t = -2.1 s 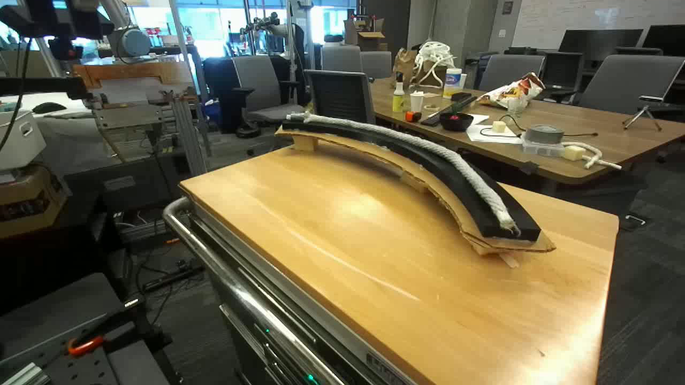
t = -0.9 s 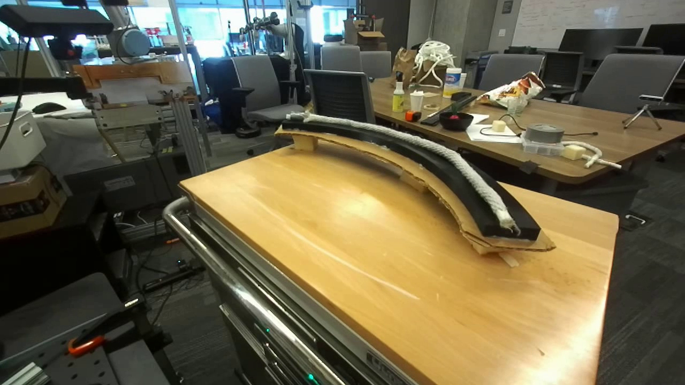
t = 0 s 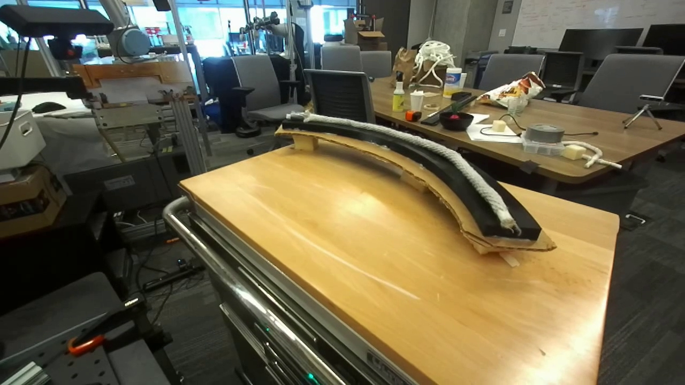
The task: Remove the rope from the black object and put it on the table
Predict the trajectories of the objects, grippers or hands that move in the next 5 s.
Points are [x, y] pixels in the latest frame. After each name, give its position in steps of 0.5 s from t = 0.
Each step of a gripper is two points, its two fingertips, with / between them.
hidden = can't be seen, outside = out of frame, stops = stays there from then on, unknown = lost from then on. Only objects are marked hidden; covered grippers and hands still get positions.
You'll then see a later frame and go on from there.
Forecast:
gripper: outside/[167, 10] [256, 22]/[222, 37] [315, 58]/[284, 69] [310, 62]/[278, 68] [297, 64]/[261, 69] [316, 65]/[282, 76] [349, 88]/[318, 101] [340, 98]/[307, 103] [330, 109]/[299, 112] [326, 118]/[302, 120] [318, 116]/[312, 117]

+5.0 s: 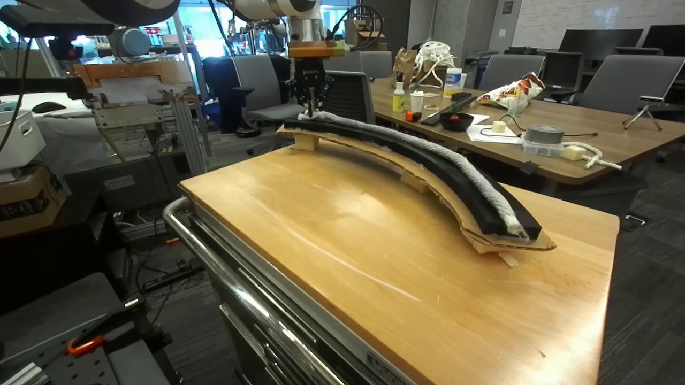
white rope: [433, 148] [427, 146] [410, 152] [408, 165] [413, 174] [408, 172] [402, 171] stops
curved black track on cardboard base: [426, 165] [426, 165] [426, 165] [429, 164] [435, 162] [437, 161] stops
gripper: [318, 116]/[312, 117] [315, 99]/[314, 99] [272, 93]/[271, 93] [276, 141]/[275, 141] [257, 166]/[257, 166] [246, 163]/[229, 162] [233, 158]/[201, 161] [235, 162]/[205, 153] [313, 100]/[287, 93] [308, 110]/[282, 103] [335, 61]/[306, 74]

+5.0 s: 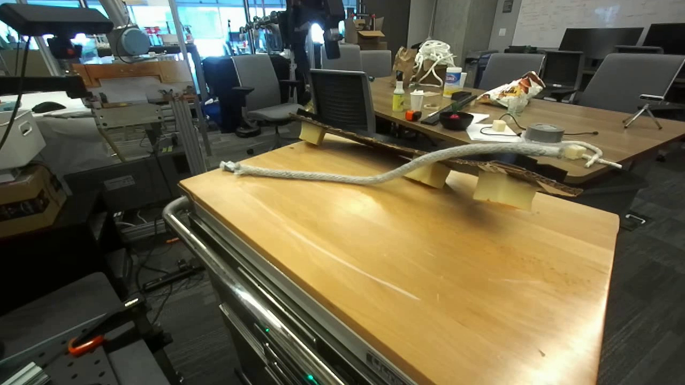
white rope: [402, 171] [402, 171] [402, 171] [402, 171] [402, 171] [402, 171] [402, 171] [398, 173] [386, 179] [385, 186] [396, 191]
curved black track on cardboard base: [440, 160] [440, 160] [440, 160] [440, 160] [440, 160] [440, 160] [440, 161] [437, 161] [430, 162] stops
gripper: [335, 61]/[306, 74] [346, 62]/[318, 77] [428, 50]/[399, 61] [444, 66]/[417, 71] [478, 93]/[465, 93] [521, 126]/[518, 119] [521, 157]/[522, 149] [526, 166]/[527, 164] [498, 194]/[500, 192] [510, 197]/[512, 195] [506, 194]/[508, 191]

